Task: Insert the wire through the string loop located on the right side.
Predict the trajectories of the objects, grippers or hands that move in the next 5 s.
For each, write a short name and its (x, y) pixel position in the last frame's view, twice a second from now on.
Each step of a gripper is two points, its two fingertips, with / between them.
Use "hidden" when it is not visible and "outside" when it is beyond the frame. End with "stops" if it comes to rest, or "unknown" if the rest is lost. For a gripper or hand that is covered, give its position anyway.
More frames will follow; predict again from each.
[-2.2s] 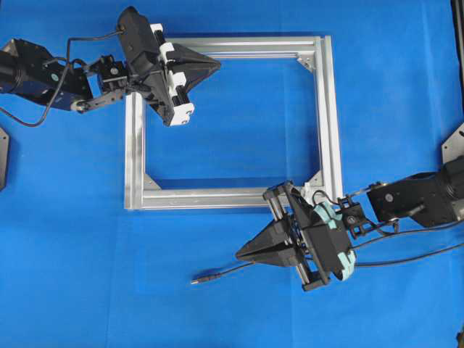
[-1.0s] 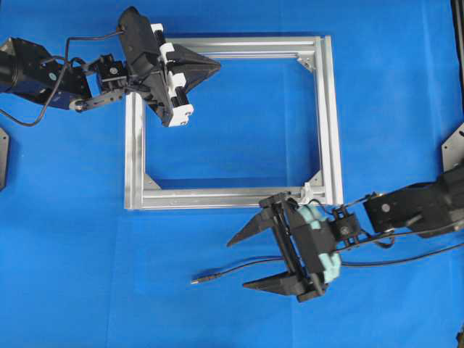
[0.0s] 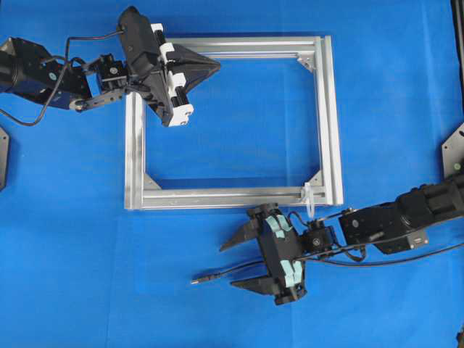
black wire with plug: (328, 263) (327, 261) (326, 260) (326, 258) (326, 256) (338, 248) (353, 238) (368, 228) (388, 214) (391, 205) (389, 191)
robot's right gripper: (225, 286)/(217, 252) (220, 270)/(220, 269) (222, 270)/(222, 269) (224, 266)/(224, 265) (224, 266)/(224, 265) (225, 266)/(224, 265) (242, 261)/(242, 259) (306, 239)/(305, 237) (348, 225)/(348, 224) (353, 221)/(353, 219) (348, 198)/(348, 197)

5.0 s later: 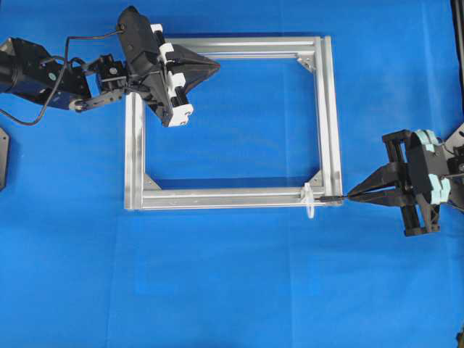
black wire with plug: (389, 191) (389, 191) (389, 191) (389, 191) (389, 191) (386, 191) (377, 195) (371, 197) stops
robot's left gripper: (215, 67)/(216, 70) (215, 67)/(216, 70) (215, 68)/(216, 71) (215, 68)/(216, 71) (215, 68)/(216, 71) (215, 68)/(216, 71) (215, 68)/(216, 71) (217, 73)/(218, 76) (224, 156)/(225, 159) (212, 224)/(211, 228) (248, 211)/(248, 214)
robot's right gripper: (348, 198)/(348, 197) (348, 198)/(347, 197) (348, 198)/(347, 197) (347, 198)/(347, 197) (347, 198)/(347, 197) (343, 198)/(343, 197) (314, 201)/(314, 199) stops

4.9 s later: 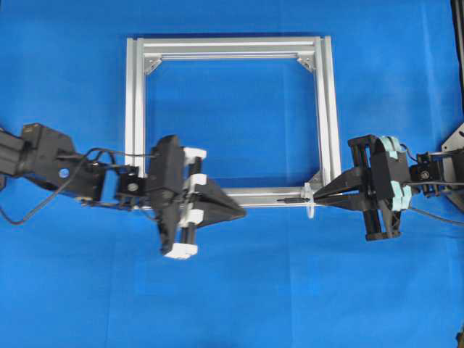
black wire with plug: (371, 197) (371, 197) (371, 197) (371, 197) (371, 197) (371, 197) (371, 197) (371, 198) (367, 199) (347, 203) (327, 207)
robot's left gripper: (238, 213)/(237, 217) (292, 199)/(292, 202) (295, 189)/(296, 213) (292, 179)/(292, 226) (289, 183)/(290, 228) (289, 183)/(290, 228) (289, 188)/(290, 223) (290, 201)/(290, 208) (290, 202)/(290, 209) (274, 201)/(274, 208) (212, 191)/(211, 198)
robot's right gripper: (311, 201)/(311, 199) (311, 200)/(311, 199) (311, 200)/(311, 199) (311, 201)/(311, 199) (311, 200)/(311, 199) (311, 200)/(311, 199) (311, 200)/(311, 199) (311, 200)/(311, 199) (313, 210)/(311, 191) (314, 225)/(310, 176) (315, 225)/(310, 176)

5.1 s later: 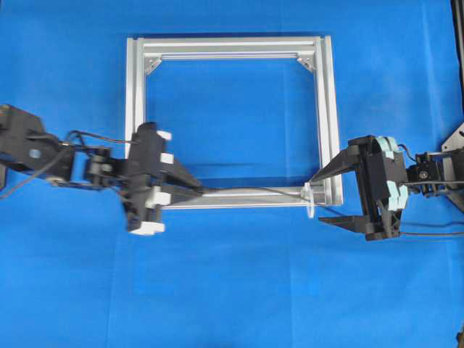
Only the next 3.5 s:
black wire with plug: (324, 208) (297, 204) (289, 204) (294, 202) (300, 199) stops
robot's left gripper: (197, 189)/(196, 196) (130, 181)/(130, 188) (116, 186)/(115, 193) (117, 176)/(113, 204) (119, 171)/(113, 209) (121, 160)/(114, 201) (120, 155)/(115, 196) (120, 155)/(115, 196)
robot's right gripper: (315, 225)/(310, 176) (315, 225)/(310, 176) (315, 225)/(310, 176) (315, 225)/(310, 177) (318, 227)/(312, 177) (330, 224)/(321, 170) stops

